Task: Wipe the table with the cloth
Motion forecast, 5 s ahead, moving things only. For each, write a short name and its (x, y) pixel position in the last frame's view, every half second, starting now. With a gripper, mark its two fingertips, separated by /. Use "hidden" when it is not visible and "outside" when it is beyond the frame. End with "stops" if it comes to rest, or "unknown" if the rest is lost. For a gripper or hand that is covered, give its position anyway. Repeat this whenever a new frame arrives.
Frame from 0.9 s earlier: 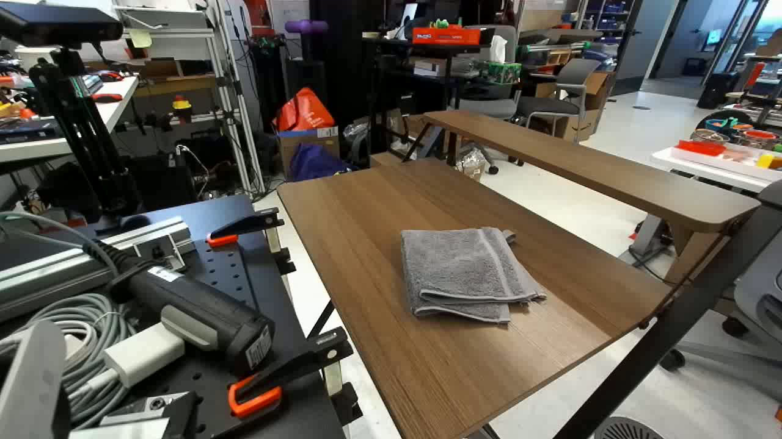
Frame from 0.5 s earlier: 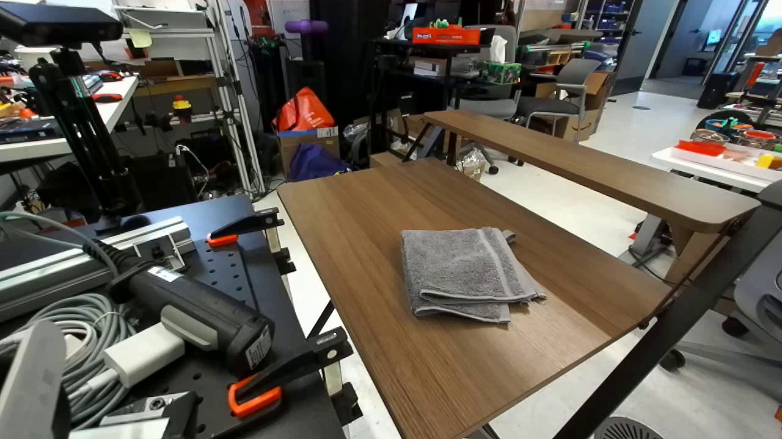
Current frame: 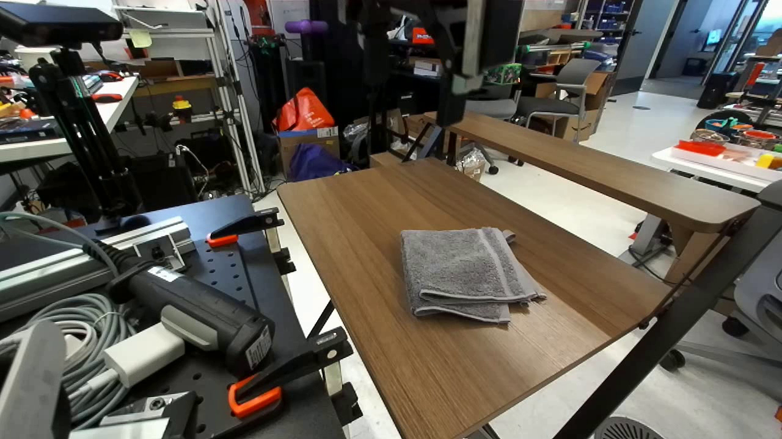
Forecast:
gray folded cloth: (464, 273) (464, 273) (464, 273) (463, 269) (447, 246) (425, 222) (412, 212) (406, 208) (399, 204) (402, 205) (408, 209)
gripper: (444, 120)/(377, 82) (474, 209)/(422, 171) (463, 273)/(422, 231) (468, 301)/(430, 262) (459, 279)/(422, 249) (434, 249)/(398, 229) (419, 231)/(384, 216) (418, 215)/(381, 200) (419, 185)/(380, 172) (411, 190)/(372, 177) (404, 218)/(367, 203)

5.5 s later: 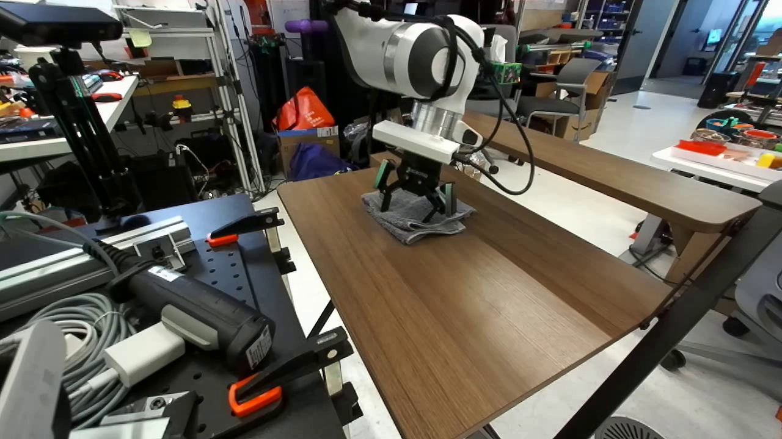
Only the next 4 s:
gray folded cloth: (415, 213) (462, 248) (510, 282) (509, 281) (508, 280) (508, 280) (508, 280) (502, 273) (458, 240)
gripper: (424, 231)/(385, 214) (471, 275)/(430, 247) (501, 315)/(459, 273) (499, 274)/(454, 235) (531, 236)/(475, 206) (535, 262)/(480, 233) (546, 295)/(492, 262) (532, 297)/(484, 268) (486, 266)/(444, 246)

